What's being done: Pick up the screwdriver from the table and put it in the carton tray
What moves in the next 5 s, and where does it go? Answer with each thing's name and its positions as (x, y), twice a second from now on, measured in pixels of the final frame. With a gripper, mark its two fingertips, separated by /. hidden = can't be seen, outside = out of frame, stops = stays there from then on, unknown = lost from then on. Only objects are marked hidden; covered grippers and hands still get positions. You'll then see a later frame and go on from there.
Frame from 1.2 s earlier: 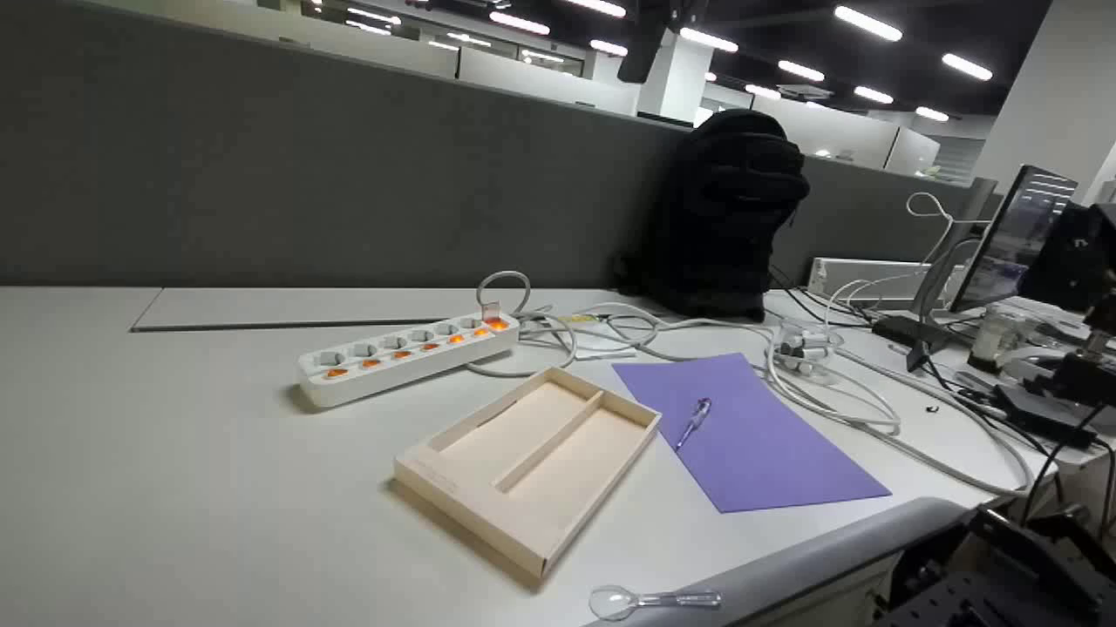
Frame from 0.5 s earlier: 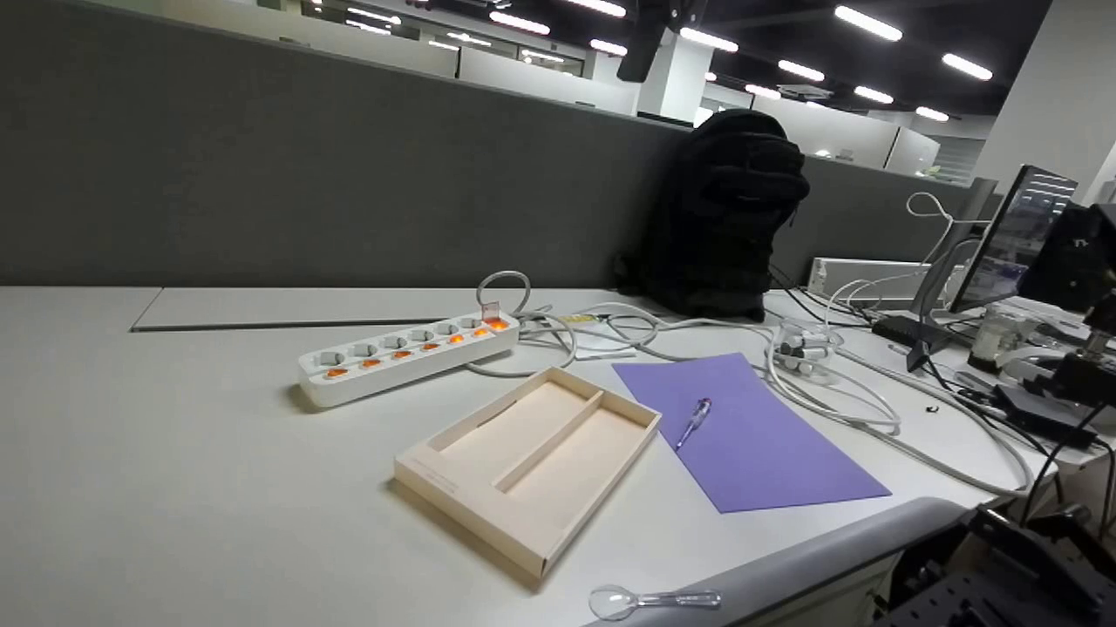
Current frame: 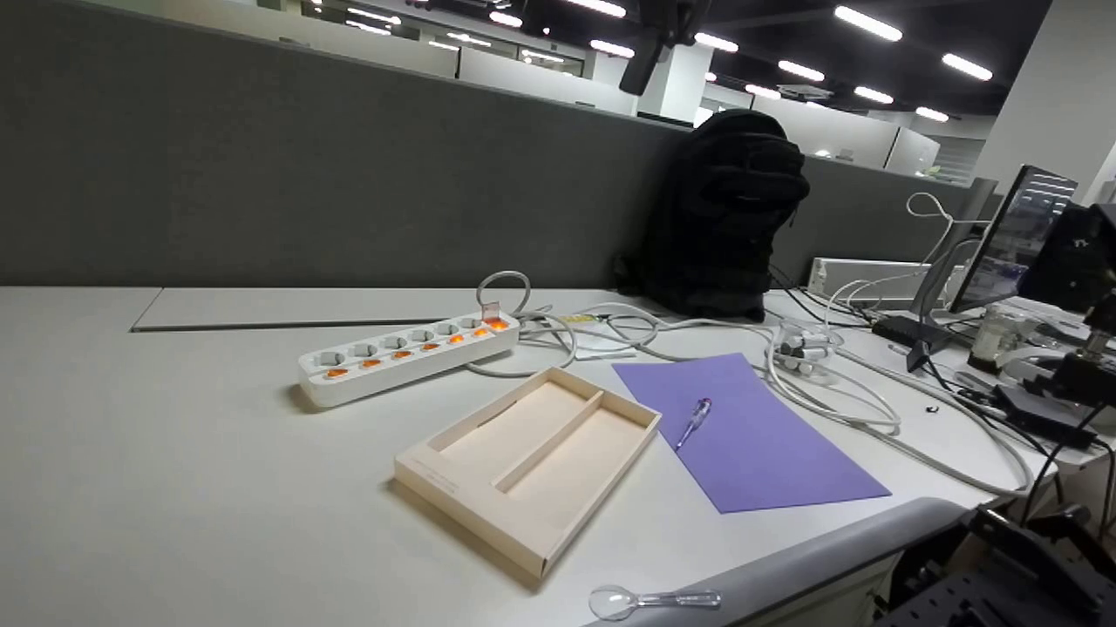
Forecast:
gripper: (626, 86)/(538, 31) (672, 156)/(594, 129) (712, 238)/(637, 218) (725, 294)/(653, 273) (726, 301)/(654, 281) (738, 342)/(669, 317) (745, 369)/(682, 343) (749, 391)/(688, 366) (745, 406)/(686, 383) (738, 414)/(686, 394) (721, 410)/(699, 401)

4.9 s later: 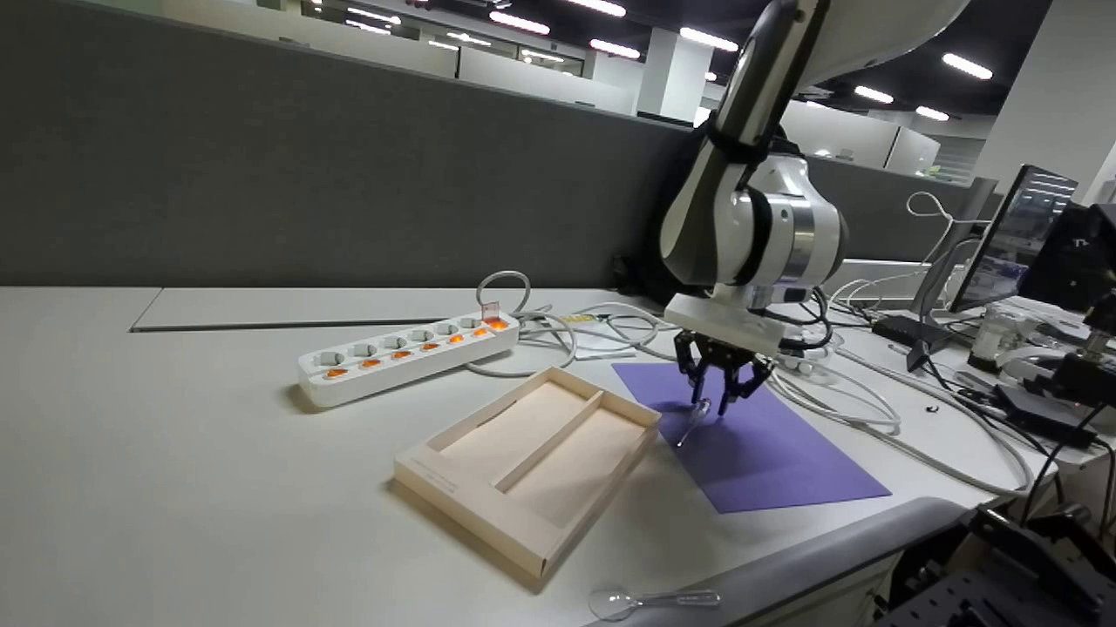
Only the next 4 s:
clear-handled screwdriver: (694, 421) (691, 420) (669, 382) (627, 371) (588, 368) (568, 376) (556, 379) (547, 381) (542, 383)
gripper: (723, 411)/(697, 400) (713, 407)/(701, 402) (694, 368)/(682, 363) (642, 345)/(630, 340) (609, 351)/(597, 346) (593, 359)/(581, 354) (577, 361)/(566, 355) (573, 366)/(543, 351) (586, 363)/(537, 334)

